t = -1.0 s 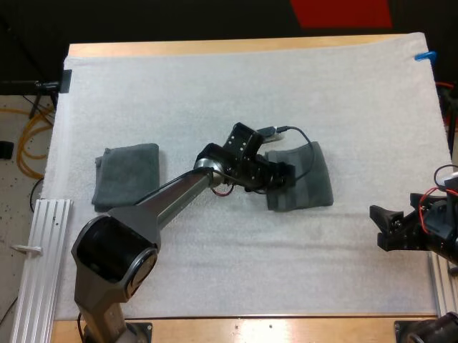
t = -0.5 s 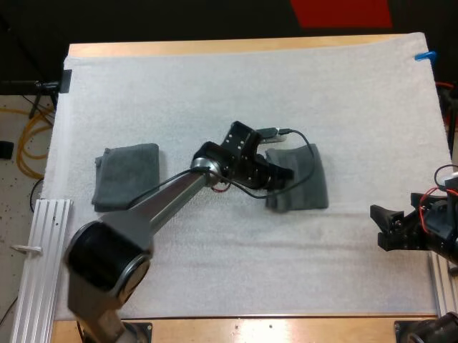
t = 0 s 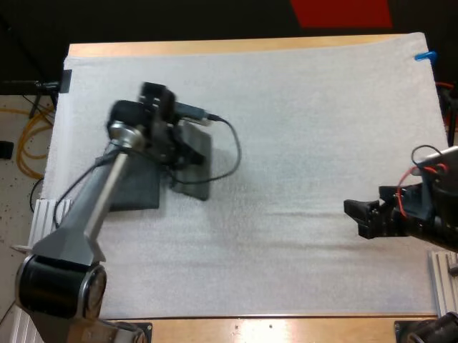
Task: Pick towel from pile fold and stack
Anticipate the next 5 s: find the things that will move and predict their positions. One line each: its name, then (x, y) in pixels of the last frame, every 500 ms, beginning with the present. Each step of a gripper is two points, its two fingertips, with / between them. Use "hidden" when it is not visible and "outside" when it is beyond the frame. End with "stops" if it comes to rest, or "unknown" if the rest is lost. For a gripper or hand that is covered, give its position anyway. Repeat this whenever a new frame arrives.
folded dark gray striped towel: (186, 161) (139, 167) (125, 165) (125, 167) (122, 174) stops
robot's left gripper: (190, 155)/(193, 156) (132, 159)/(135, 158) (111, 158)/(114, 157) (94, 156)/(115, 152) (99, 161)/(120, 157) (117, 173)/(137, 171) (120, 130)/(144, 131) (105, 135)/(132, 138) (67, 150)/(98, 151) (18, 239)/(58, 239) (61, 305)/(93, 306)
robot's right gripper: (347, 208)/(378, 185) (340, 206)/(369, 183) (339, 209)/(369, 186) (338, 210)/(367, 187) (338, 209)/(367, 186) (330, 199)/(357, 175) (329, 195)/(357, 171) (359, 154)/(391, 140) (424, 160)/outside (448, 199)/outside (443, 238)/outside

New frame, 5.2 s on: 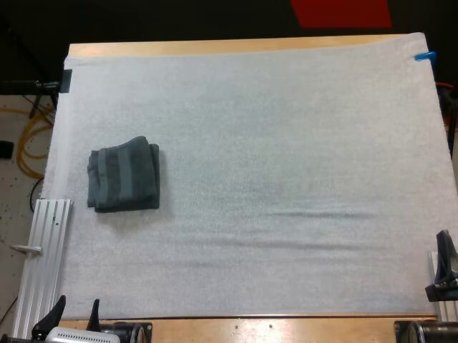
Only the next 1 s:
robot's left gripper: (62, 306)/(94, 307) (65, 260)/(96, 261) (90, 250)/(117, 250)
robot's right gripper: (440, 236)/outside (425, 234)/outside (412, 243)/(455, 232)

